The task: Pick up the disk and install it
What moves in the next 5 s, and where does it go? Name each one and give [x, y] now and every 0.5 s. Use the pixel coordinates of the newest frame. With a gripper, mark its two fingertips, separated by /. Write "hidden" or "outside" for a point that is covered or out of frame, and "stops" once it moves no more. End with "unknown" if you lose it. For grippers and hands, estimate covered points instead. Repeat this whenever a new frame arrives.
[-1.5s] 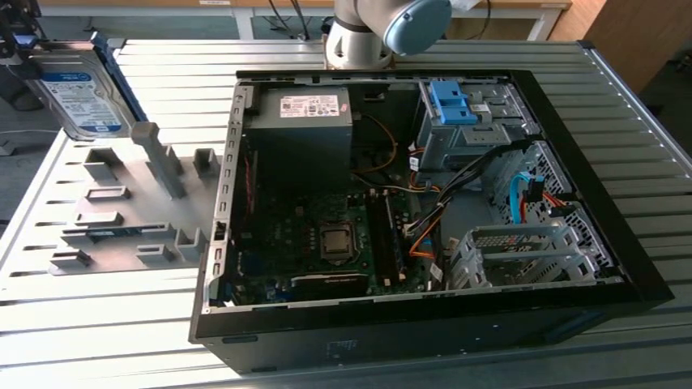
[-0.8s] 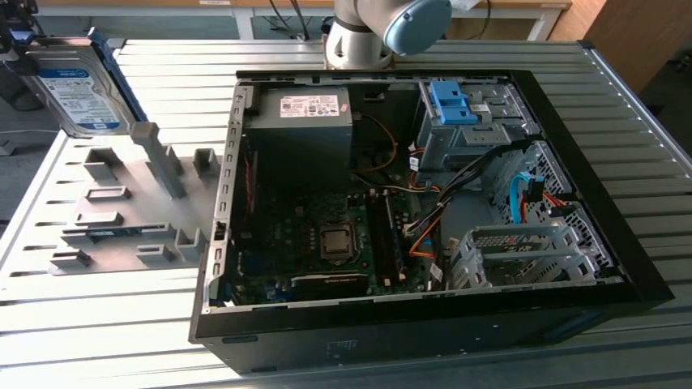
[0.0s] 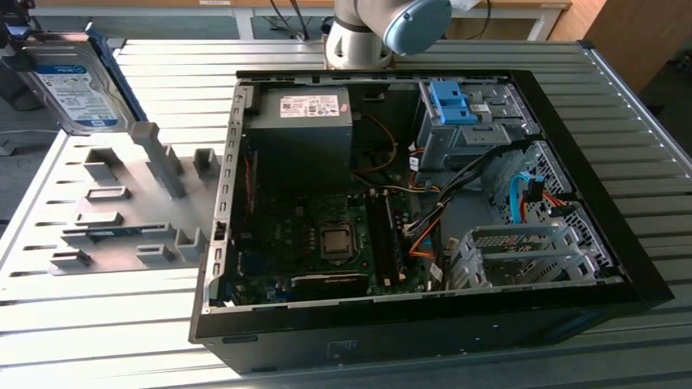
hard disk in blue caddy: [82, 84] [81, 82] [80, 80] [78, 78] [76, 75] [75, 72] [73, 70] [71, 66] [69, 63] [67, 60] [65, 56]
gripper: [44, 57]/[34, 71] [42, 55]/[32, 69] [40, 53]/[30, 66] [38, 50]/[28, 64] [36, 47]/[26, 61] [34, 44]/[24, 58] [32, 41]/[21, 55] [30, 37]/[19, 51] [27, 33]/[16, 47] [24, 29]/[12, 43] [21, 25]/[9, 39]

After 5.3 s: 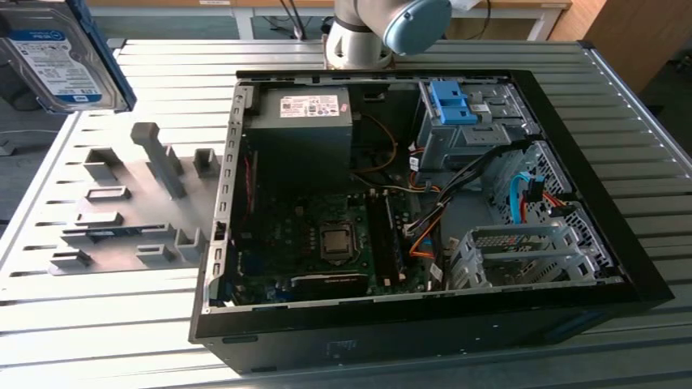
hard disk in blue caddy: [64, 54] [61, 50] [59, 46] [56, 42] [54, 38] [51, 34] [49, 30] [47, 25] [43, 19] [39, 13] [36, 8]
gripper: [19, 23]/[8, 36] [16, 18]/[4, 32] [13, 14]/[1, 27] [9, 8]/outside [6, 3]/outside outside outside outside outside outside outside

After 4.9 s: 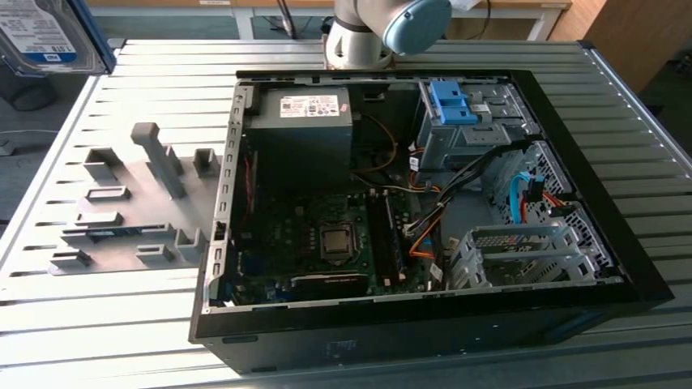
hard disk in blue caddy: [37, 9] [32, 5] [28, 1] stops

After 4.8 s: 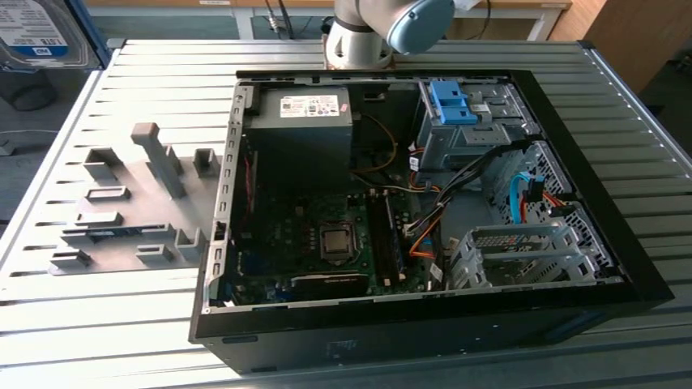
hard disk in blue caddy: [28, 1] [25, 1] [22, 0] [19, 0] [18, 0] [20, 0] [22, 0] [33, 0] [47, 0] [61, 0] [78, 0]

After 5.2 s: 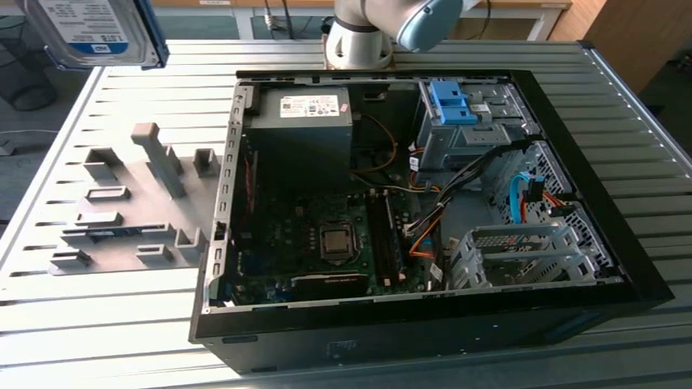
hard disk in blue caddy: [85, 0] [109, 0] [134, 0] [159, 0] [179, 0] [194, 0] [204, 0] [210, 0] [227, 0] [242, 0] [254, 0]

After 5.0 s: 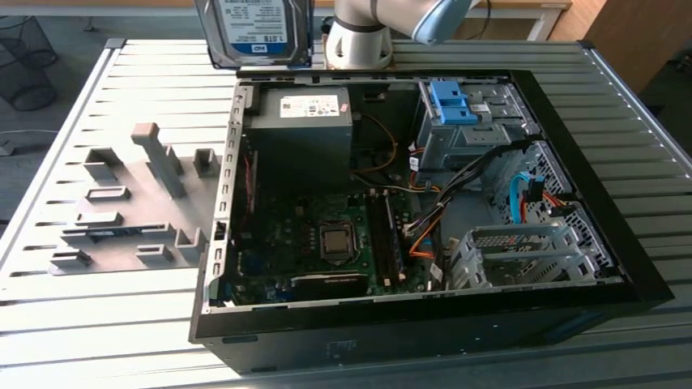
hard disk in blue caddy: [254, 0] [254, 4] [254, 8] [254, 13] [254, 18] [255, 19] [255, 19] [255, 19] [263, 19] [267, 23] [272, 29]

